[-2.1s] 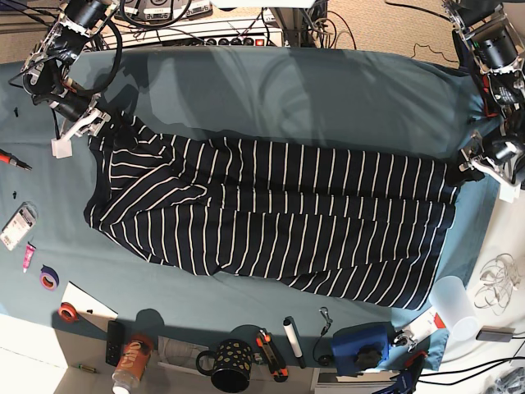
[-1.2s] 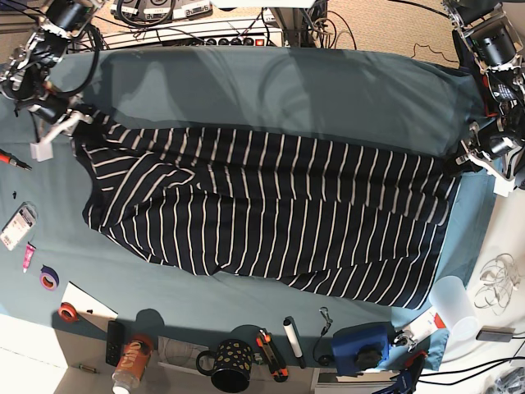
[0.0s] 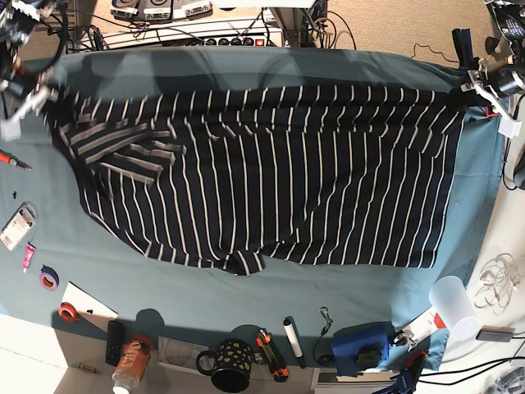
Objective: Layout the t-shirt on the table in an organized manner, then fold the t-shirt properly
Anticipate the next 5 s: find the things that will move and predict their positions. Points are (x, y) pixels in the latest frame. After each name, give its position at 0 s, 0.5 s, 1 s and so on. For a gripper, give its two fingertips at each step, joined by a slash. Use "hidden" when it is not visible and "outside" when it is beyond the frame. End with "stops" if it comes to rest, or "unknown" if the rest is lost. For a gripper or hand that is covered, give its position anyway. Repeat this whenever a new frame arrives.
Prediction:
navy white-striped t-shirt: (262, 172) (261, 161) stops
robot's left gripper: (455, 110)/(454, 111) (458, 92)/(456, 92) (459, 87)/(455, 88) (506, 111)/(497, 111) (465, 127)/(453, 124) (457, 135)/(445, 127) (447, 125)/(435, 117) (426, 115)/(414, 106) (434, 134)/(432, 133) (440, 169)/(438, 168) (452, 177)/(437, 172)
robot's right gripper: (76, 111)/(75, 111) (81, 72)/(80, 72) (81, 73)/(80, 72) (82, 83)/(76, 82) (83, 70)/(74, 68) stops

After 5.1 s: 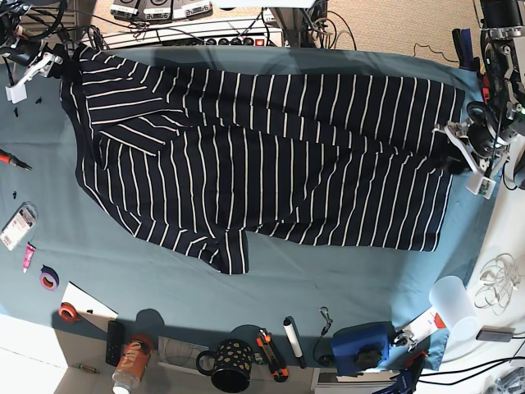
robot's left gripper: (452, 174)/(436, 168) outside/(516, 201) outside outside outside outside outside outside outside outside/(523, 182) (477, 158)/(462, 156)
robot's right gripper: (83, 71)/(74, 69) (13, 104)/(7, 99) (62, 157)/(54, 157) (115, 171)/(107, 177) (146, 143)/(138, 151) (151, 142)/(150, 143) (144, 161)/(143, 161) (148, 185)/(147, 186) (133, 192)/(133, 192) (96, 216)/(87, 218) (57, 172)/(47, 172)

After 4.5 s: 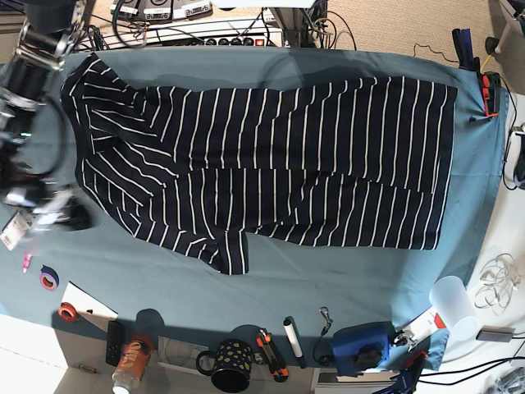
navy white-striped t-shirt: (261, 164) (261, 164) (261, 164) (261, 164) (261, 164) (263, 161) (268, 156) stops
robot's left gripper: outside/(523, 182) (477, 158)/(462, 156) (465, 165)/(450, 161) (467, 169)/(451, 166) (467, 170)/(451, 167) (467, 170)/(451, 167) (467, 170)/(451, 167) (467, 171)/(451, 168) outside/(523, 168) outside/(522, 162) outside/(522, 162)
robot's right gripper: (96, 216)/(87, 218) (57, 172)/(47, 172) (77, 222)/(66, 225) (143, 211)/(132, 215) (115, 207)/(114, 208) (127, 176)/(126, 177) (116, 121)/(115, 123) (99, 140)/(90, 148) (107, 198)/(97, 206) (185, 210)/(177, 223) (187, 199)/(179, 209)

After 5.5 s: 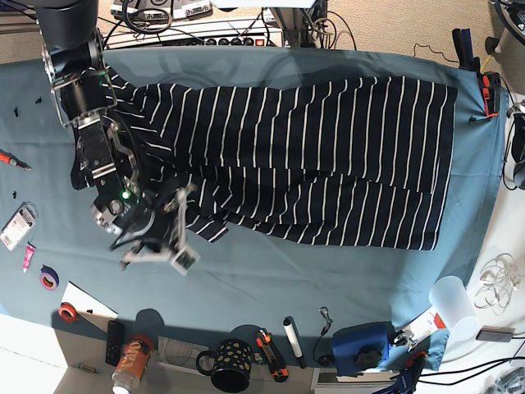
navy white-striped t-shirt: (266, 156) (266, 156) (266, 156) (266, 156) (265, 156) (264, 158) (262, 161) (262, 161) (262, 161) (261, 163) (256, 167)
robot's left gripper: outside/(522, 163) outside/(522, 163) outside/(522, 163) outside/(522, 163) outside/(521, 165) outside/(521, 165) outside/(521, 165) outside/(521, 165) outside/(521, 166) outside/(521, 166) (469, 215)/(452, 213)
robot's right gripper: (175, 239)/(175, 239) (186, 220)/(184, 223) (185, 204)/(176, 216) (190, 192)/(181, 204) (183, 208)/(174, 219) (175, 209)/(165, 218) (173, 221)/(163, 230) (170, 227)/(162, 233) (164, 216)/(157, 221) (156, 223)/(155, 223) (115, 268)/(114, 268)

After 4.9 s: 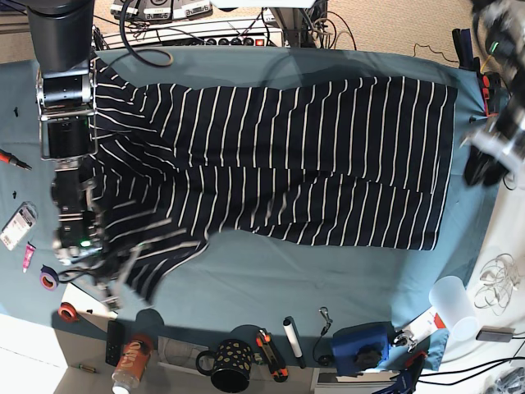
navy white-striped t-shirt: (257, 167) (256, 167) (257, 167) (258, 167) (258, 173) (260, 188) (262, 188) (259, 181) (257, 169) (256, 157) (257, 152)
robot's left gripper: (483, 196)/(466, 195) (451, 253)/(436, 252) (446, 245)/(431, 242) (429, 240)/(414, 236) (424, 248)/(423, 248) (449, 274)/(447, 274) (448, 268)/(447, 268) (457, 245)/(457, 246) (452, 192)/(451, 192) (459, 183)/(458, 183) (455, 175)/(454, 175)
robot's right gripper: (121, 267)/(120, 268) (109, 267)/(108, 267) (111, 256)/(110, 256) (111, 254)/(110, 254) (101, 273)/(101, 273) (100, 284)/(99, 285) (103, 268)/(102, 268) (119, 269)/(118, 269) (111, 222)/(111, 222) (100, 195)/(99, 195) (80, 187)/(79, 187)

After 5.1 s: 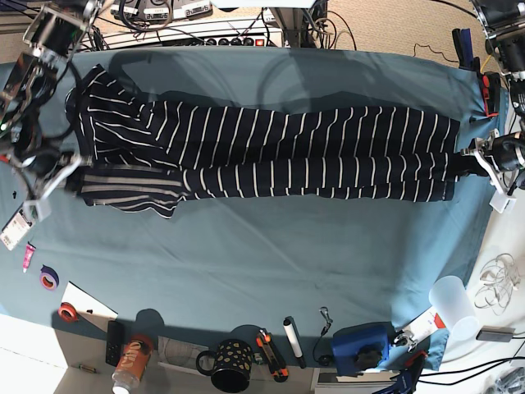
robot's left gripper: (455, 174)/(454, 174) (463, 166)/(451, 165) (509, 193)/(498, 193) outside/(517, 191) outside/(515, 192) (523, 193)/(514, 194) (523, 193)/(514, 194) outside/(516, 195) outside/(516, 196) (519, 190)/(508, 192) (513, 188)/(502, 190)
robot's right gripper: (83, 178)/(82, 178) (93, 158)/(86, 159) (69, 172)/(59, 173) (59, 176)/(50, 177) (125, 187)/(114, 191) (135, 124)/(124, 127) (119, 164)/(107, 168) (133, 169)/(123, 170) (104, 182)/(94, 183) (82, 161)/(60, 162) (106, 147)/(93, 143)

